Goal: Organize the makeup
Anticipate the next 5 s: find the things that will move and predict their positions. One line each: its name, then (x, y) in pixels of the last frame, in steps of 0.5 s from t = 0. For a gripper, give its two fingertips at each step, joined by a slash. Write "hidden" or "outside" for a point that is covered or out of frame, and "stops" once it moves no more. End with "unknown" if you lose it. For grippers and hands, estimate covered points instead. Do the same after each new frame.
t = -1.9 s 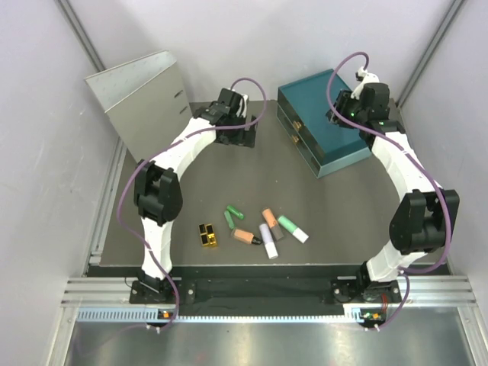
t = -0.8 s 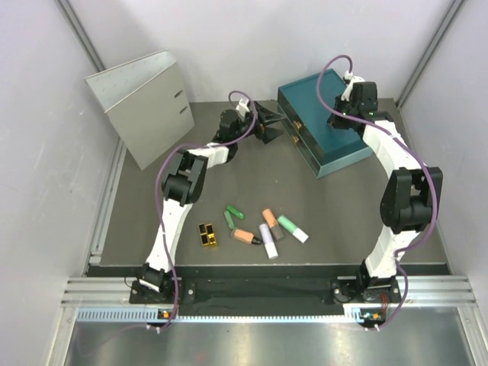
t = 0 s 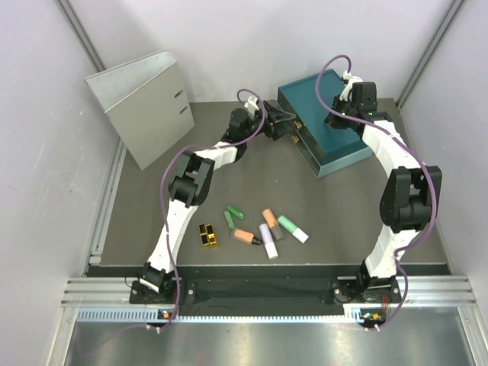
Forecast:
clear drawer with gold handle: (313, 123) (313, 123) (313, 123) (308, 125) (300, 129) (290, 134) (285, 137) stops
robot's left gripper: (292, 127)/(295, 116) (297, 130)/(298, 122) (297, 125)/(298, 122) (288, 130)/(289, 127) (278, 135)/(278, 132) (268, 141)/(268, 137) (264, 143)/(265, 139) (258, 153)/(264, 144) (245, 153)/(257, 149) (260, 184)/(277, 193) (266, 191)/(280, 206)

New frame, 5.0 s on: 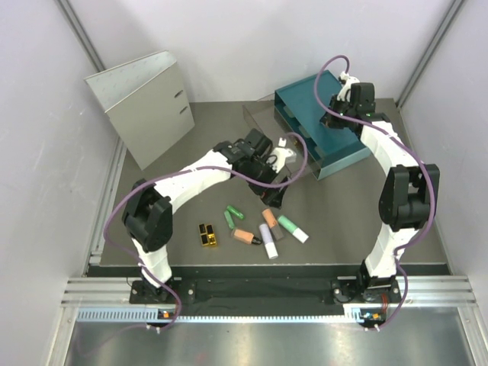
mint green tube with white cap: (293, 229) (293, 229) (293, 229) (295, 228) (296, 226) (297, 224) (308, 205) (305, 162) (306, 146) (300, 137) (298, 137)
robot's left gripper: (266, 192)/(280, 207) (273, 211)/(281, 233) (282, 217)/(287, 240) (290, 214)/(295, 237) (291, 222)/(293, 230) (291, 223)/(293, 231) (299, 204)/(302, 212) (296, 166)/(302, 172) (299, 145)/(305, 151) (293, 143)/(301, 146) (286, 138)/(295, 138)

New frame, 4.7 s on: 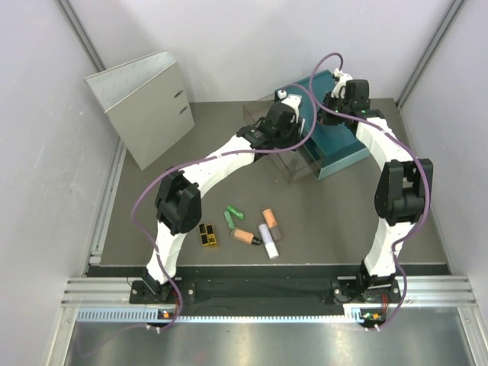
mint green tube with white cap: (298, 135) (297, 139) (297, 142) (303, 145) (307, 146) (309, 148) (301, 150) (290, 153) (282, 155) stops
lavender tube with white cap: (268, 241) (268, 241) (268, 241) (268, 241) (268, 241) (268, 241) (268, 241) (266, 242) (261, 244) stops
robot's left gripper: (291, 140)/(299, 142) (282, 140)/(290, 139) (289, 143)/(300, 141) (292, 139)/(308, 136) (264, 145)/(281, 149) (254, 180)/(271, 186) (259, 208)/(274, 215) (261, 217)/(276, 223) (264, 218)/(274, 221) (265, 218)/(272, 221) (264, 214)/(270, 217)

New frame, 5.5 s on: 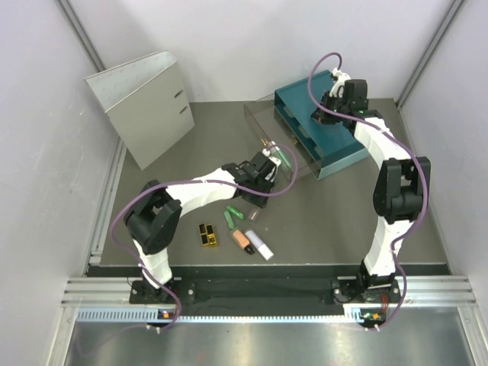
peach tube with gray cap: (259, 206) (246, 168) (270, 133) (293, 130) (299, 134) (299, 138) (303, 141) (310, 144) hidden hidden (311, 141)
robot's left gripper: (257, 201)/(264, 205) (243, 163)/(251, 165) (266, 125)/(275, 125) (292, 127)/(299, 125) (295, 134)/(302, 131) (295, 137)/(302, 134) (296, 139)/(304, 135) (296, 140)/(306, 135) (279, 129)/(291, 129) (252, 173)/(266, 174) (248, 208)/(263, 209)

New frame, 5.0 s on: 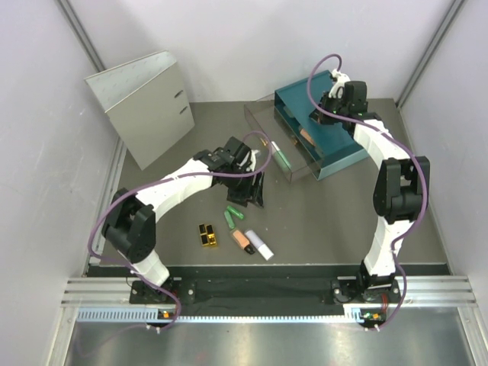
peach tube with gray cap: (311, 141) (303, 146) (293, 154) stops
lavender tube with white cap: (259, 245) (259, 245) (259, 245) (259, 245) (259, 245) (259, 245) (261, 245) (264, 242) (274, 226) (292, 187) (301, 142)
robot's left gripper: (248, 206)/(263, 207) (244, 224)/(260, 226) (242, 227)/(257, 234) (237, 207)/(248, 226) (252, 204)/(251, 225) (264, 217)/(254, 237) (267, 230)/(257, 244) (267, 241)/(264, 245) (274, 225)/(271, 232) (304, 188)/(302, 197) (314, 134)/(316, 143)

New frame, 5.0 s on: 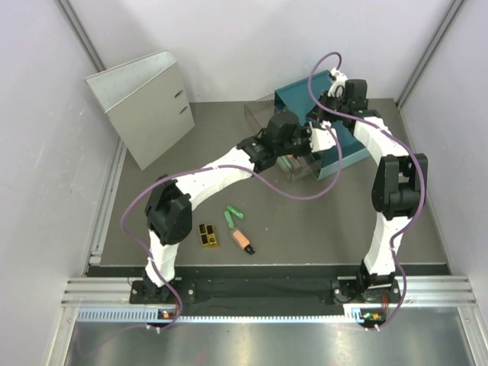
lavender tube with white cap: (301, 143) (297, 140) (293, 142) (296, 136) (296, 127) (301, 135) (302, 141) (302, 146) stops
foundation bottle with black cap: (242, 241) (242, 241) (242, 241) (242, 241) (242, 241) (242, 241) (242, 241) (242, 241) (243, 239) (252, 218) (265, 185)
small green stick: (229, 220) (229, 220) (229, 220) (229, 220) (229, 220) (229, 220) hidden hidden hidden hidden (214, 223)
robot's left gripper: (315, 136)/(317, 145) (298, 134)/(300, 141) (296, 130)/(298, 146) (292, 117)/(297, 142) (269, 103)/(278, 131) (250, 151)/(254, 179) (255, 199)/(250, 224) (245, 230)/(234, 250) (247, 234)/(238, 249) (250, 229)/(246, 236) (278, 175)/(276, 184)

